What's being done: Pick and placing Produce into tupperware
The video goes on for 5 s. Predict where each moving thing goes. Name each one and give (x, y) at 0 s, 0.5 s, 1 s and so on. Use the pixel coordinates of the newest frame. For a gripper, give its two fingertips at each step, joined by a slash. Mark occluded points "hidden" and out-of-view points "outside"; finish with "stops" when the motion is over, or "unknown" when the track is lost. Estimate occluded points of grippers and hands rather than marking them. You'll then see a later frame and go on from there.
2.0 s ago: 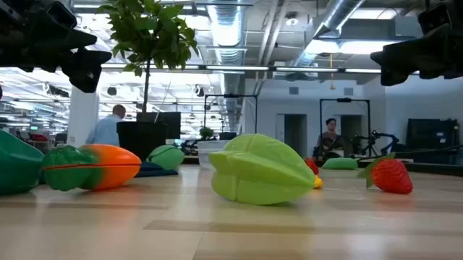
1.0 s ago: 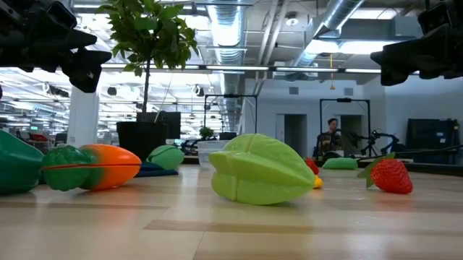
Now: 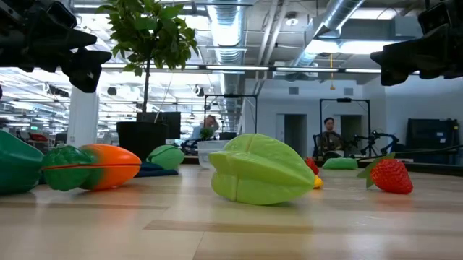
robot's left gripper: (109, 55)/(95, 41) (109, 55)/(95, 41) (110, 56)/(99, 38) (118, 63)/(113, 45) (119, 66)/(116, 47) (121, 69)/(119, 50) (121, 69)/(119, 51) (123, 71)/(121, 54) (123, 71)/(122, 54) (124, 72)/(123, 56) (124, 76)/(125, 60)
robot's right gripper: (382, 51)/(372, 56) (382, 51)/(372, 56) (382, 51)/(372, 56) (382, 51)/(372, 56) (382, 22)/(372, 35) (377, 16)/(371, 32) (376, 20)/(370, 35) outside (385, 19)/(388, 22) (433, 49)/(432, 52) (417, 76)/(417, 79)

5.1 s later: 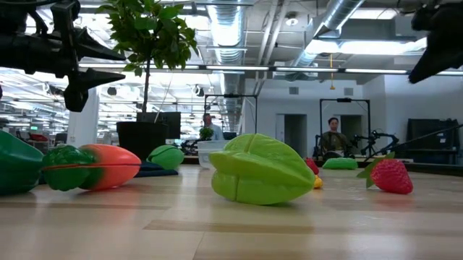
robot's right gripper: (409, 82)/(409, 84) (375, 61)/(381, 64) (354, 91)/(361, 93) (344, 103)/(349, 105) (332, 108)/(333, 111) (334, 128)/(334, 130) (331, 128)/(327, 130) (335, 143)/(331, 143) (341, 154)/(337, 152) (342, 163)/(339, 160) (344, 171)/(341, 168)

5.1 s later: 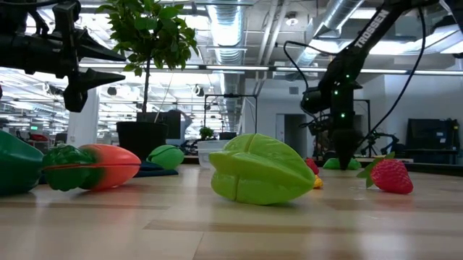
green toy pea pod: (342, 164) (342, 164) (343, 164) (345, 164) (347, 163) (346, 160) (334, 143) (306, 108) (275, 75) (247, 64) (241, 89)
robot's right gripper: (341, 169)/(339, 166) (339, 166)/(338, 164) (340, 167)/(340, 165) (341, 167)/(342, 166) (344, 165)/(345, 167) (342, 161)/(343, 165) (329, 142)/(330, 148) (297, 93)/(297, 101) (274, 67)/(272, 77) (244, 56)/(241, 66) (236, 84)/(235, 93)

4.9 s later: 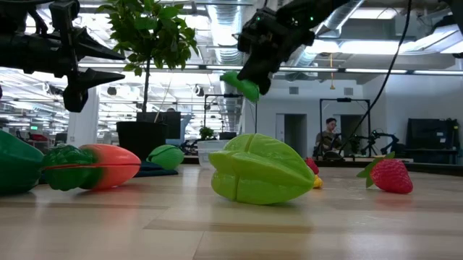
green toy pea pod: (241, 85) (242, 105) (243, 124) (244, 144) hidden hidden hidden hidden hidden hidden hidden
robot's left gripper: (124, 76)/(124, 60) (124, 76)/(124, 60) (125, 76)/(125, 61) (125, 76)/(125, 61) (125, 77)/(125, 61) (125, 77)/(125, 61) (124, 74)/(122, 59) (121, 72)/(116, 55) (124, 75)/(119, 57) (138, 93)/(139, 80) (153, 114)/(161, 110)
robot's right gripper: (238, 79)/(237, 88) (238, 113)/(240, 119) (240, 123)/(244, 127) (239, 143)/(242, 146) (241, 142)/(245, 145) (241, 126)/(246, 131) (274, 63)/(274, 72) (323, 27)/(321, 39) (360, 19)/(360, 29) (388, 19)/(388, 27) (399, 14)/(399, 23)

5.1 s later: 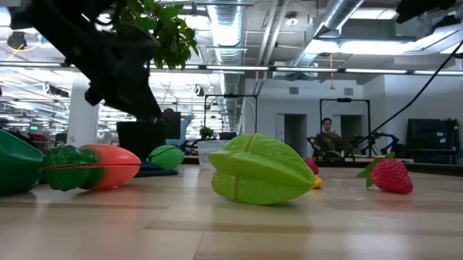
robot's left gripper: (153, 121)/(162, 118) (165, 132)/(176, 126) (167, 133)/(178, 126) (166, 134)/(178, 129) (169, 135)/(182, 128) (162, 140)/(181, 131) (157, 139)/(178, 133) (158, 146)/(180, 140) (152, 149)/(173, 145) (156, 148)/(177, 143) (160, 146)/(181, 140)

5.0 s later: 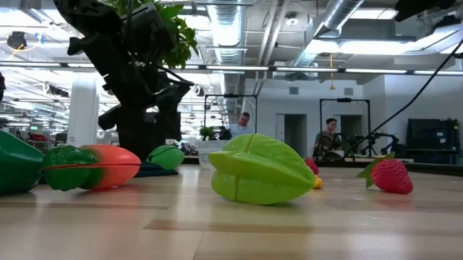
green oblong toy vegetable: (166, 157) (173, 158) (178, 159) (179, 159) (179, 159) (178, 158) (178, 157) (176, 153) (168, 154) (168, 154) (176, 147)
robot's left gripper: (160, 146)/(181, 140) (160, 166)/(183, 160) (166, 169)/(187, 164) (166, 168)/(187, 164) (167, 168)/(186, 164) (168, 167)/(185, 164) (169, 169)/(185, 164) (165, 159)/(180, 153) (157, 162)/(172, 157) (156, 163)/(170, 156) (167, 155)/(178, 148)

